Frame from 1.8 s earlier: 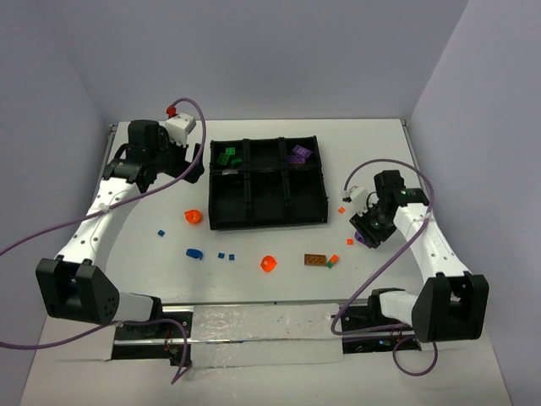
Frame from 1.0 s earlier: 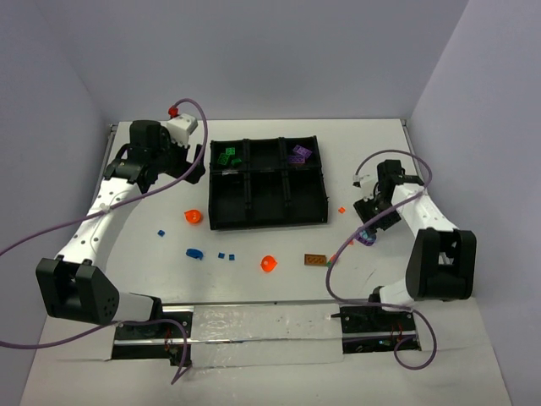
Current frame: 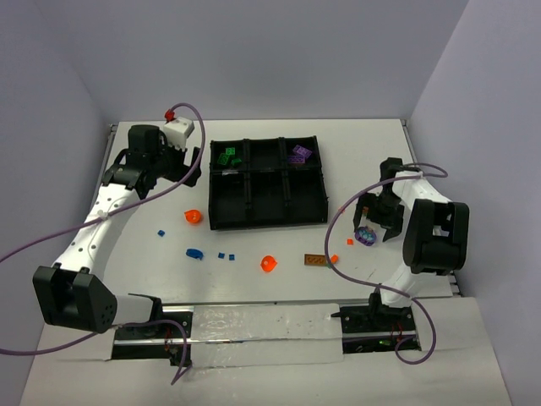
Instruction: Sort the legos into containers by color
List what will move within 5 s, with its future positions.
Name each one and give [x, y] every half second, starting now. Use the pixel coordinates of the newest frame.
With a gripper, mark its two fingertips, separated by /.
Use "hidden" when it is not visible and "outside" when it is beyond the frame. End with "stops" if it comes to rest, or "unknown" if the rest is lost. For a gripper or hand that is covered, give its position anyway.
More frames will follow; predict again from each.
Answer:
purple round lego piece: [365, 236] [365, 236] [367, 236] [356, 204] [345, 173] [335, 151] [329, 151] [324, 156] [301, 168] [284, 175] [282, 175]
tan lego brick: [369, 226] [369, 226] [371, 226] [363, 198] [356, 169] [348, 151] [340, 151] [335, 153] [312, 166] [296, 174] [294, 174]
robot's left gripper: [174, 162]/[200, 172] [172, 162]/[199, 172] [172, 162]/[198, 172] [184, 157]/[208, 170] [264, 162]/[278, 176] [302, 144]/[319, 154] [314, 145]/[332, 155] [323, 147]/[329, 150] [295, 168]/[301, 175] [284, 171]/[289, 181] [284, 171]/[289, 181]
robot's right gripper: [356, 231]/[383, 240] [353, 232]/[376, 243] [358, 234]/[376, 243] [353, 214]/[371, 224] [341, 153]/[354, 168] [327, 141]/[334, 160] [319, 142]/[325, 161] [318, 140]/[324, 160] [317, 143]/[326, 165] [296, 163]/[303, 173] [292, 174]/[295, 179]

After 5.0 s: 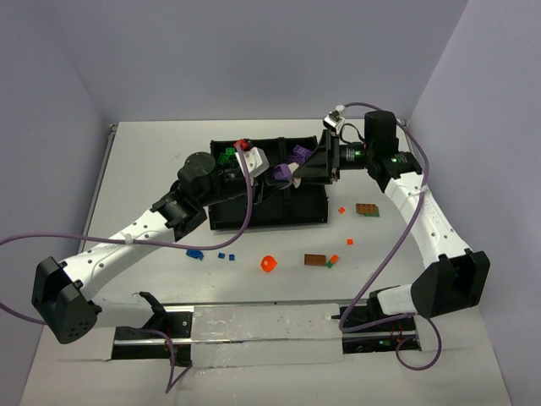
purple round lego piece: [282, 175] [278, 174] [239, 180] [191, 157] [190, 156] [192, 152] [210, 155] [227, 177] [236, 188] stops
tan lego brick: [294, 174] [291, 172] [309, 144] [274, 150] [265, 152] [262, 160] [263, 157] hidden hidden hidden hidden
robot's left gripper: [284, 171]/[289, 181] [281, 168]/[286, 179] [239, 176]/[245, 184] [189, 156]/[198, 159] [188, 153]/[196, 156] [189, 149]/[197, 152] [209, 152]/[215, 157] [234, 178]/[235, 186] [240, 186]/[241, 195] stops
robot's right gripper: [293, 173]/[296, 179] [290, 171]/[291, 176] [305, 143]/[307, 148] [270, 144]/[279, 143] [263, 154]/[271, 151] [255, 155]/[273, 149] [255, 124]/[270, 112] [250, 169]/[251, 149] [247, 196]/[243, 173] [243, 195]/[240, 177] [239, 193]/[238, 180]

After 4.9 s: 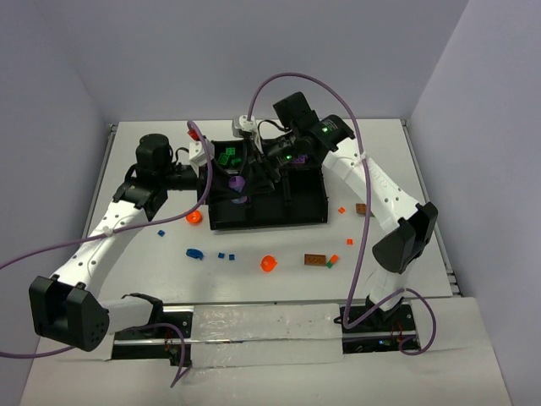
purple round lego piece: [238, 189] [240, 187] [275, 157] [301, 139] [296, 149] stops
brown lego plate: [315, 260] [315, 260] [315, 260] [315, 260] [315, 260] [315, 260] [315, 260] [315, 261] [313, 262] [311, 246] [306, 203]
robot's left gripper: [241, 185]/[242, 194] [240, 179]/[242, 198] [185, 153]/[203, 167] [159, 156]/[185, 158] [155, 164]/[182, 165] [161, 162]/[187, 164] [165, 160]/[190, 164] [163, 162]/[189, 166] stops
robot's right gripper: [240, 194]/[238, 180] [239, 189]/[238, 179] [291, 140]/[298, 135] [298, 138]/[306, 134] [293, 142]/[307, 136] [300, 159]/[311, 145] [310, 261]/[312, 240] [307, 272]/[308, 247] [309, 269]/[311, 250] [297, 250]/[299, 240] [297, 189]/[305, 183]

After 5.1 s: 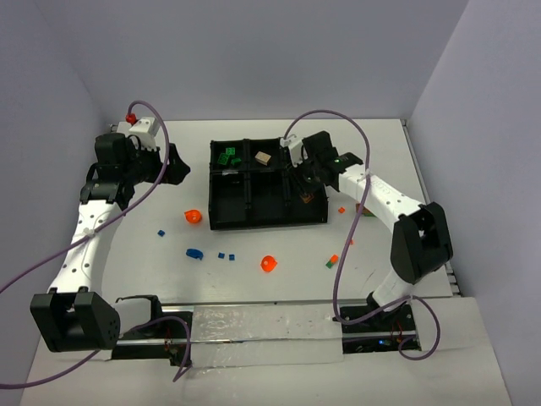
brown lego plate: [366, 208] [366, 208] [366, 208] [366, 208] [366, 208] [366, 208] [358, 174] [326, 137] [300, 133] [286, 144] [272, 156]
green lego brick: [372, 211] [372, 211] [372, 211] [372, 211] [372, 212] [373, 212] [362, 183] [322, 147] [292, 142] [279, 154] [266, 166]
robot's left gripper: [164, 164]/[189, 168] [164, 163]/[189, 167] [168, 161]/[192, 166] [168, 161]/[192, 165] [168, 161]/[192, 166] [167, 161]/[191, 166] [168, 160]/[192, 166] [208, 157]/[225, 167] [242, 156]/[258, 167] [256, 154]/[268, 167] [250, 155]/[253, 168]
robot's right gripper: [297, 191]/[304, 185] [303, 184]/[323, 170] [355, 206]/[365, 186] [363, 216]/[366, 195] [363, 215]/[365, 196] [362, 215]/[363, 202] [364, 204]/[366, 196] [326, 134]/[332, 131] [286, 124]/[291, 127] [277, 131]/[280, 132] [266, 156]/[266, 152]

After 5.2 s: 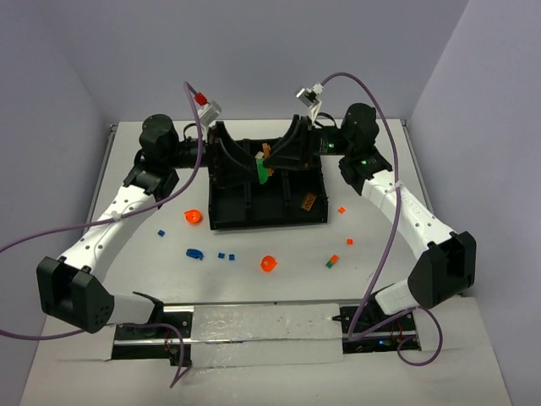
brown lego plate: [268, 160] [271, 157] [274, 155] [277, 152] [288, 164] [299, 176] [303, 187] [297, 195] stops
green lego brick: [262, 170] [258, 172] [255, 173] [251, 175] [237, 161] [224, 147] [218, 138] [223, 136] [228, 148] [234, 153] [234, 154]
robot's left gripper: [257, 161]/[258, 176] [259, 165]/[261, 179] [260, 169]/[261, 174] [251, 172]/[252, 177] [223, 164]/[228, 168] [212, 143]/[219, 145] [215, 137]/[222, 139] [220, 134]/[227, 136] [223, 140]/[231, 142] [219, 144]/[231, 147] [202, 196]/[208, 210]
robot's right gripper: [263, 162]/[262, 157] [259, 165]/[259, 159] [259, 164]/[259, 159] [272, 154]/[273, 149] [294, 171]/[300, 165] [296, 186]/[304, 181] [291, 191]/[311, 178] [289, 163]/[311, 148] [303, 159]/[326, 145] [306, 164]/[329, 150] [310, 178]/[332, 162]

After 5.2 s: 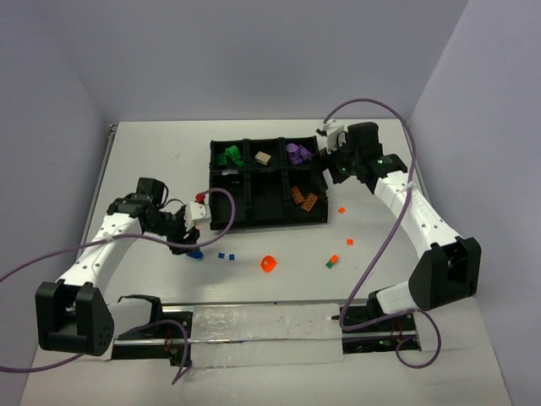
blue curved lego piece: [194, 253] [194, 253] [195, 252] [197, 247] [224, 215] [231, 209] stops
robot's left gripper: [197, 234]/[200, 250] [193, 241]/[194, 257] [196, 249]/[196, 258] [196, 255]/[196, 255] [229, 206]/[229, 206] [230, 191]/[235, 198] [190, 172]/[201, 181] [187, 186]/[198, 194] stops
robot's right gripper: [312, 181]/[334, 165] [317, 188]/[338, 172] [318, 190]/[339, 174] [318, 190]/[340, 175] [320, 190]/[342, 174] [324, 190]/[346, 176] [337, 199]/[358, 186] [347, 217]/[363, 207] [341, 216]/[355, 208] [339, 211]/[351, 206] [341, 209]/[346, 206]

